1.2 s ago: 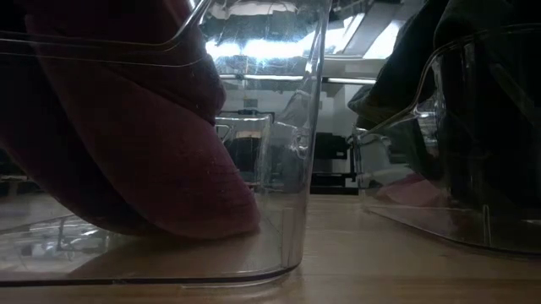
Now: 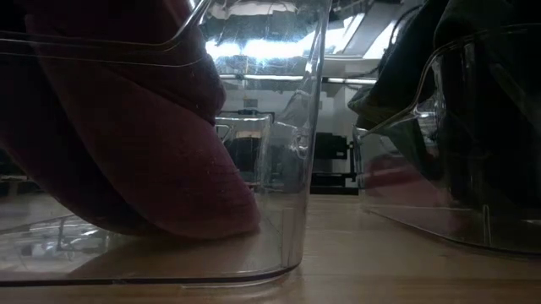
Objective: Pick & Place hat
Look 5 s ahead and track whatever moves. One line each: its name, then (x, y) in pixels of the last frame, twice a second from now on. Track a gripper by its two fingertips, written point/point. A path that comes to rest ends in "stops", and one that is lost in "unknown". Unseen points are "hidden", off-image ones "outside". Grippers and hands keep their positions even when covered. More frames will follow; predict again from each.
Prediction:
pink cap: (414, 185) (382, 155) (338, 97) (307, 56) (277, 37) (275, 23) (292, 7) (249, 19) (235, 35) (201, 56) (205, 75)
robot's left gripper: (206, 48)/(208, 41) (208, 43)/(208, 35) (209, 34)/(207, 23) (211, 23)/(207, 10) (211, 22)/(206, 7) (208, 7)/outside outside outside outside stops
robot's right gripper: (406, 163)/(407, 163) (380, 126)/(381, 126) (346, 69)/(346, 69) (321, 25)/(322, 26) outside outside outside outside outside outside outside

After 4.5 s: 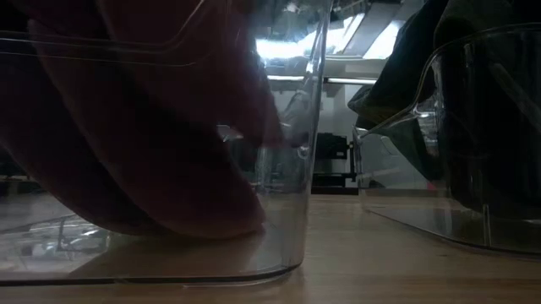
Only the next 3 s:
pink cap: (201, 56) (205, 75) (210, 95) (212, 103) stops

